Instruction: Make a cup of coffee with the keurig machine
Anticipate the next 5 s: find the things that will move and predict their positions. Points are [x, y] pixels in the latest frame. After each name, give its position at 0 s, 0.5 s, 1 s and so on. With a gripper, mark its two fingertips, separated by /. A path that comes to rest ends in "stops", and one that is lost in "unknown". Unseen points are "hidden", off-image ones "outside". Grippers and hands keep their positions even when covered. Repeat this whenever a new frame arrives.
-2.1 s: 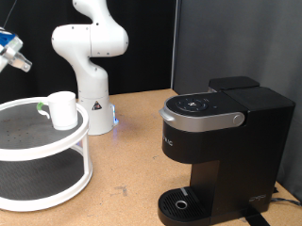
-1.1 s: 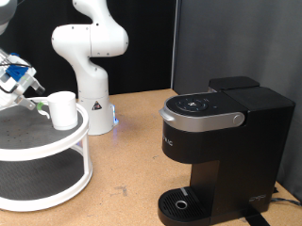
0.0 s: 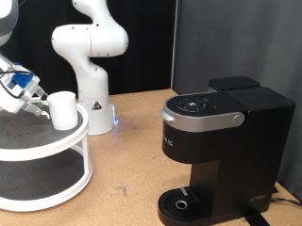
white mug with green-taped handle: [62, 111] [62, 111] [60, 109] [60, 99] [70, 90] [77, 94] [89, 106] [103, 118] [117, 130] [122, 151] [126, 166]
white robot gripper: [41, 113]/[46, 98] [43, 109]/[46, 101] [43, 106]/[45, 102] [43, 97]/[45, 93] [52, 87]/[54, 83] [58, 91]/[61, 86] [71, 101]/[74, 96] [85, 112]/[88, 107] [99, 122]/[102, 118] [104, 145]/[108, 139] [109, 160]/[113, 154]

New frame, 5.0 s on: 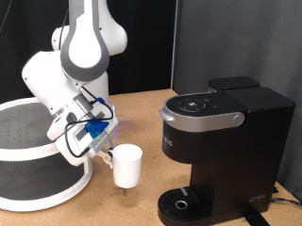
white mug with green-taped handle: [126, 166] [138, 171] [155, 177] [169, 179] [178, 183] [182, 188] stops
white robot gripper: [109, 160]/[113, 154] [120, 166]/[124, 160] [137, 172]/[141, 166] [152, 174]/[156, 168] [161, 178]/[165, 172] [164, 184]/[167, 177] [159, 189]/[165, 175] [152, 185]/[160, 163] [150, 169]/[156, 146] [149, 150]/[154, 128] [153, 124]/[156, 106]

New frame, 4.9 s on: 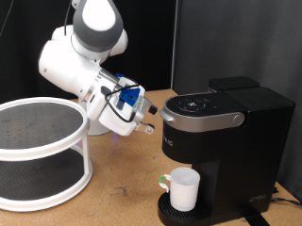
white robot gripper: [152, 130]/[155, 111] [154, 101]/[158, 86] [155, 84]/[158, 71] [170, 71]/[169, 64] [184, 65]/[175, 62] [196, 57]/[181, 55] [206, 53]/[186, 50] [204, 63]/[181, 57] [212, 65]/[188, 60] [212, 76]/[186, 69] [214, 90]/[188, 82]

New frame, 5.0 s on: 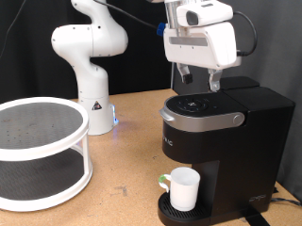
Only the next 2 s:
white robot gripper: [214, 90]/[188, 82] [207, 96]/[192, 92] [198, 101]/[193, 99] [194, 105]/[190, 103] [193, 105]/[189, 104]

